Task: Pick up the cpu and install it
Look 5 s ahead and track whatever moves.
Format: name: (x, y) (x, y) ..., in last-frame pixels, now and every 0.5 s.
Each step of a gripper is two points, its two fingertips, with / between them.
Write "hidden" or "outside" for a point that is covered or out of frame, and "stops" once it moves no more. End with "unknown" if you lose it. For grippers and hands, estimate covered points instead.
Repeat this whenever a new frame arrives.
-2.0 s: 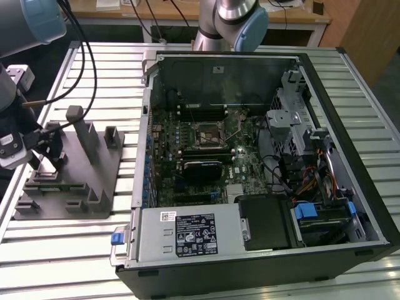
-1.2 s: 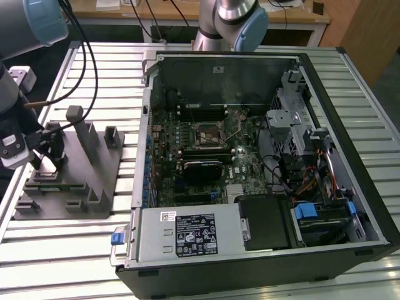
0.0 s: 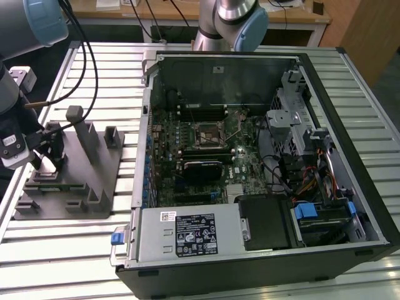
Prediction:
silver square CPU: (47, 166) (46, 165) (44, 163) (41, 159) (38, 153) (34, 147) (30, 142) (25, 135) (20, 127) (15, 120) (9, 112)
gripper: (28, 184)/(8, 184) (28, 183)/(8, 184) (26, 181)/(5, 182) (23, 177)/(2, 178) (20, 173)/outside (15, 168)/outside (10, 161)/outside (5, 155)/outside (0, 148)/outside outside outside

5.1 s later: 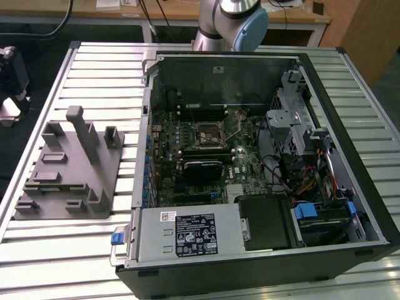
silver square CPU: (8, 110) (6, 102) (3, 93) (1, 85) (0, 81) (0, 81) (1, 80) (5, 79) (12, 79) (19, 79) (26, 79)
gripper: outside outside outside outside outside outside outside outside outside (4, 107)/outside (12, 106)/outside

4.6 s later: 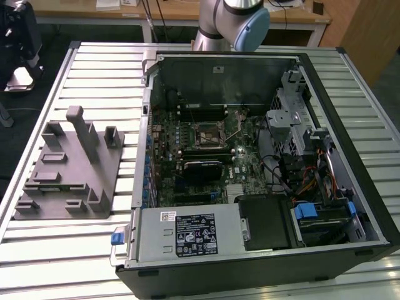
silver square CPU: (20, 79) (28, 79) (35, 79) (43, 79) (51, 78) (59, 78) (66, 78) (74, 77) (82, 77) (90, 77) (98, 77)
gripper: (6, 106)/outside (14, 106)/outside (22, 106)/outside (31, 105)/(4, 107) (39, 105)/(12, 107) (47, 105)/(20, 107) (55, 104)/(28, 106) (63, 104)/(36, 106) (72, 104)/(45, 106) (81, 103)/(55, 105) (90, 103)/(64, 105)

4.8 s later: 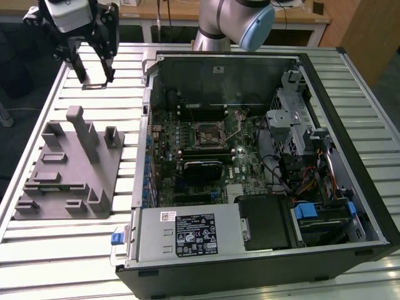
silver square CPU: (94, 77) (103, 77) (111, 77) (120, 77) (129, 77) (138, 77) (148, 77) (159, 77) (171, 77) (178, 81) (185, 84)
gripper: (87, 103)/(60, 105) (96, 103)/(69, 105) (105, 103)/(79, 104) (115, 102)/(89, 104) (124, 102)/(98, 104) (134, 101)/(108, 103) (146, 101)/(120, 103) (159, 101)/(133, 103) (171, 101)/(146, 103) (181, 102)/(156, 104) (190, 106)/(165, 108)

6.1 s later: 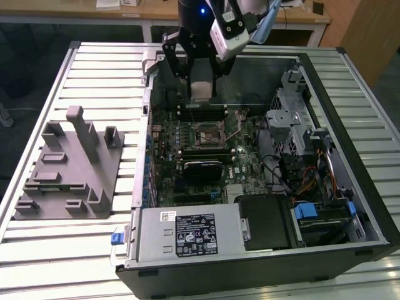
silver square CPU: (201, 91) (203, 94) (204, 96) (206, 98) (207, 100) (207, 101) (208, 103) (209, 105) (211, 108) (212, 110) (214, 111)
gripper: (206, 113)/(182, 114) (210, 115)/(187, 117) (211, 117)/(188, 119) (211, 119)/(189, 121) (211, 121)/(189, 122) (212, 121)/(190, 123) (212, 122)/(192, 123) (214, 124)/(193, 126) (216, 127)/(196, 128) (219, 130)/(199, 131) (220, 131)/(200, 132)

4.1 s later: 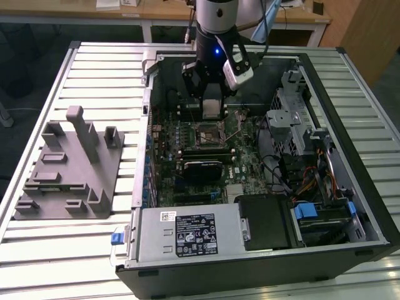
gripper: (217, 128)/(197, 129) (219, 131)/(199, 131) (220, 131)/(200, 132) (220, 131)/(200, 132) (220, 132)/(200, 133) (220, 132)/(200, 133) (220, 132)/(200, 133) (220, 132)/(201, 132) stops

